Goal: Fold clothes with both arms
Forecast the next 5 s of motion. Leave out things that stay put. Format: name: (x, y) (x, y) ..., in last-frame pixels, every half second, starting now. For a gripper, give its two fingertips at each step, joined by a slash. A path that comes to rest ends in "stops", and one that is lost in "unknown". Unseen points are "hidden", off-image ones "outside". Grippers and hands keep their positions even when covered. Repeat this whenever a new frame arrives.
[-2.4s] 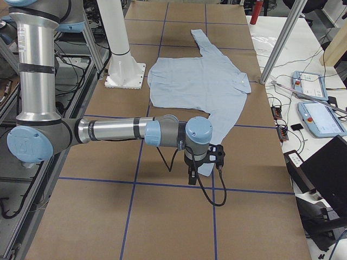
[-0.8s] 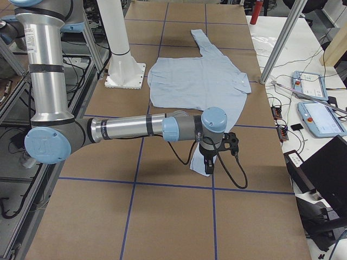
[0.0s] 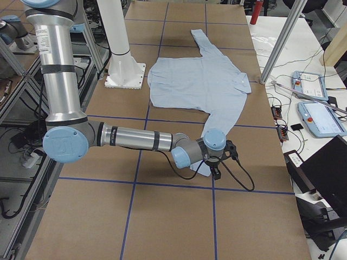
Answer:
robot's right gripper: (207, 159)/(214, 176) (208, 158)/(215, 172) (207, 161)/(215, 175) (206, 165)/(213, 178) (205, 167)/(211, 179) (206, 168)/(210, 178) (206, 170)/(209, 176) (208, 172)/(208, 173) (213, 166)/(213, 166) (219, 146)/(219, 147) (220, 119)/(220, 119)

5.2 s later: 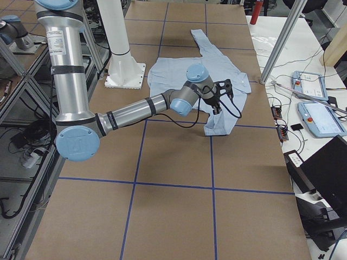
robot's left gripper: outside/(207, 1) outside/(206, 2) outside/(207, 2) outside/(207, 2) outside/(207, 2) outside/(207, 2) outside/(207, 2) outside/(207, 3) outside/(207, 3) (211, 1)/(209, 6) (202, 15)/(203, 19)
robot's right gripper: (220, 111)/(220, 111) (219, 93)/(219, 93) (216, 76)/(216, 76) (217, 63)/(217, 63) (218, 57)/(218, 57) (220, 59)/(220, 59) (221, 60)/(221, 60) (223, 61)/(223, 62) (223, 56)/(224, 63) (221, 53)/(223, 62) (216, 59)/(217, 69)

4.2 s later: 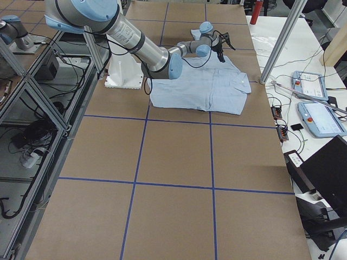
robot's left gripper: outside/(208, 3) (208, 7)/(207, 11) (196, 19)/(198, 22) (193, 24)/(195, 28) (193, 27)/(195, 31) stops
robot's right gripper: (222, 53)/(224, 62) (220, 55)/(221, 64) (211, 64)/(213, 74) (206, 74)/(209, 83) stops

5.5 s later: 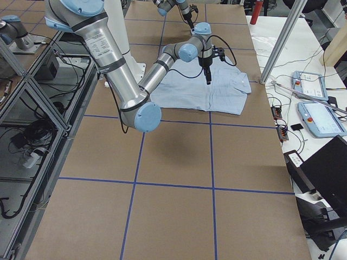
robot's left gripper: (191, 28)/(193, 31) (191, 29)/(193, 31) (191, 29)/(193, 32) (192, 29)/(193, 31) (192, 30)/(193, 31) (192, 29)/(193, 31) (192, 29)/(193, 31) (192, 30)/(192, 31) (192, 31)/(192, 31) (196, 29)/(196, 29) (211, 31)/(211, 31)
robot's right gripper: (206, 75)/(209, 84) (206, 75)/(209, 84) (206, 75)/(209, 85) (206, 75)/(209, 85) (206, 75)/(209, 84) (206, 75)/(209, 84) (206, 75)/(209, 84) (206, 75)/(209, 84) (206, 75)/(209, 85) (205, 78)/(207, 87) (202, 86)/(204, 96)

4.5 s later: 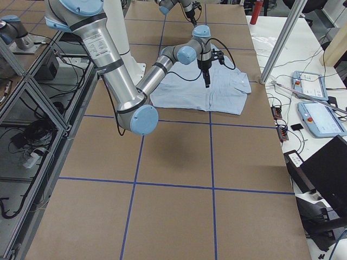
robot's left gripper: (196, 29)/(196, 29) (211, 31)/(211, 31) (221, 38)/(221, 38) (212, 54)/(212, 54) (204, 62)/(204, 62) (204, 68)/(204, 68) (210, 57)/(210, 57) (213, 32)/(213, 32) (216, 10)/(216, 10) (220, 12)/(220, 12) (229, 23)/(229, 23)
robot's right gripper: (205, 78)/(207, 87) (202, 86)/(204, 96) (197, 97)/(199, 108) (196, 102)/(198, 113) (196, 104)/(198, 114) stops

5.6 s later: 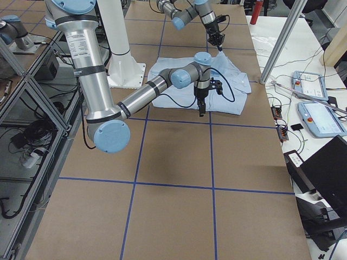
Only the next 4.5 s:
robot's left gripper: (220, 52)/(221, 52) (210, 71)/(210, 71) (206, 81)/(206, 81) (204, 83)/(205, 83) (199, 77)/(204, 78) (194, 65)/(198, 67) (186, 53)/(189, 56) (182, 48)/(184, 52) stops
robot's right gripper: (199, 105)/(201, 116) (199, 106)/(201, 116) (200, 106)/(202, 117) (200, 107)/(202, 118) (201, 106)/(203, 117) (200, 103)/(201, 114) (191, 99)/(191, 111) (174, 94)/(173, 105) (162, 94)/(161, 105) (156, 99)/(155, 109)

